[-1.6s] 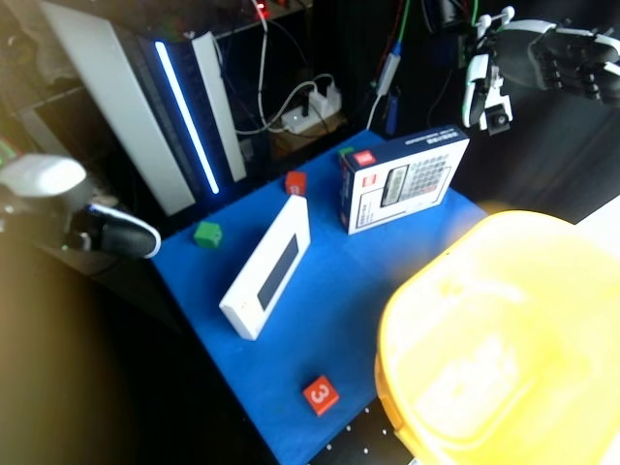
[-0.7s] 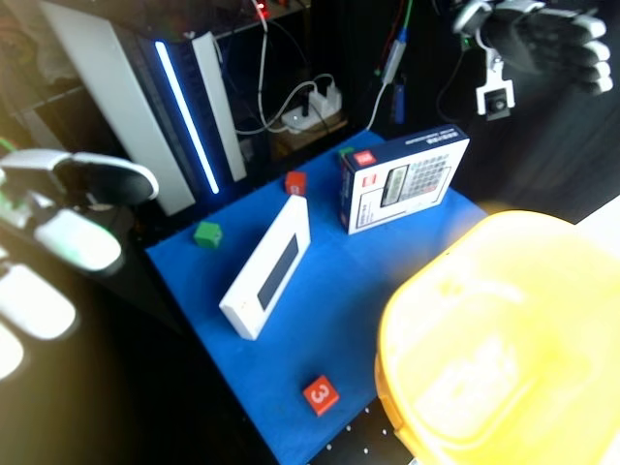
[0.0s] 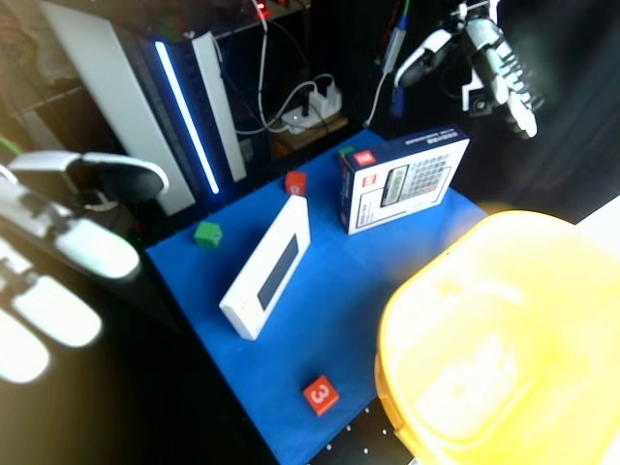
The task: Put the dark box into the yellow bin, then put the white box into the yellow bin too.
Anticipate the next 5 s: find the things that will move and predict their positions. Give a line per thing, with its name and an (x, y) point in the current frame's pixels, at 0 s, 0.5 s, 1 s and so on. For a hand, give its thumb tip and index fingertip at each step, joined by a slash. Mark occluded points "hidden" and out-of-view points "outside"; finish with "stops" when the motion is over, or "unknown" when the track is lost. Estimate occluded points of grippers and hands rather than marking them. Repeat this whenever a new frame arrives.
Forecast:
dark calculator box: (402, 179) (402, 179) (402, 179) (402, 180) (402, 176) (415, 155) (456, 124) (517, 138) (550, 187) (558, 239) (510, 305)
left robot hand: (164, 184)/(136, 267) (167, 185)/(144, 271) (170, 186)/(152, 275) (169, 190)/(142, 284) (172, 191)/(148, 286) (176, 193)/(160, 292) (186, 197)/(182, 297) (214, 191)/(234, 285) (240, 175)/(280, 256) (258, 159)/(312, 225) (257, 150)/(317, 208)
right robot hand: (397, 83)/(503, 101) (391, 106)/(484, 138) (386, 129)/(465, 174) (407, 144)/(415, 185) (412, 138)/(418, 176) (432, 110)/(442, 145) (477, 70)/(493, 101) (529, 71)/(564, 105) (552, 110)/(604, 123) (555, 156)/(617, 129) outside

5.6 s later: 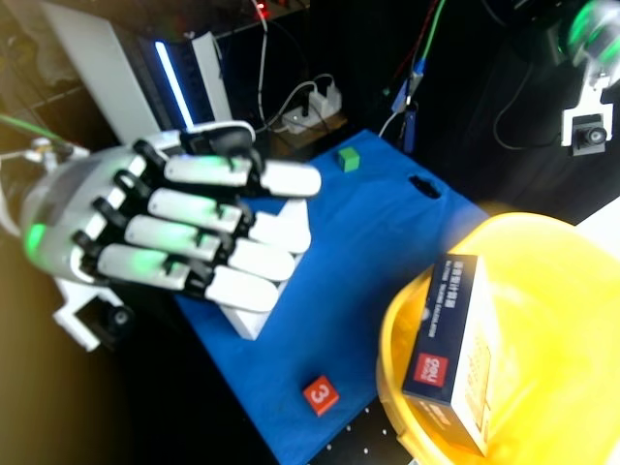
white box with black panel: (267, 267) (267, 267) (267, 267) (267, 267) (267, 267) (267, 267) (267, 267) (268, 270) (286, 252) (316, 220) (346, 187)
left robot hand: (252, 136)/(319, 181) (252, 144)/(322, 182) (253, 152)/(326, 183) (253, 164)/(328, 195) (254, 180)/(330, 216) (254, 205)/(332, 237) (251, 236)/(319, 264) (251, 251)/(300, 275) (266, 226)/(316, 244) (290, 182)/(353, 193) (315, 139)/(390, 141)
right robot hand: outside outside outside outside (423, 94)/(568, 116) (414, 79)/(565, 86) (418, 58)/(570, 30) (420, 49)/(571, 3) (414, 51)/(563, 5) (410, 56)/(553, 10) (406, 62)/(542, 15)

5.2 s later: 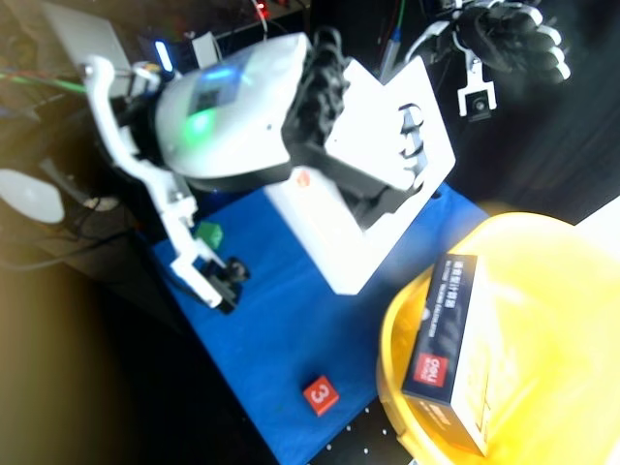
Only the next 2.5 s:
white box with black panel: (358, 173) (379, 170) (410, 188) (477, 300) (503, 389) (507, 399)
left robot hand: (325, 121)/(405, 121) (345, 106)/(432, 101) (372, 112)/(475, 103) (426, 203)/(572, 208) (465, 223)/(618, 170) (455, 199)/(618, 145)
right robot hand: (404, 64)/(538, 16) (412, 57)/(511, 16) (418, 53)/(495, 16) outside (387, 89)/(505, 46) (388, 89)/(505, 48)

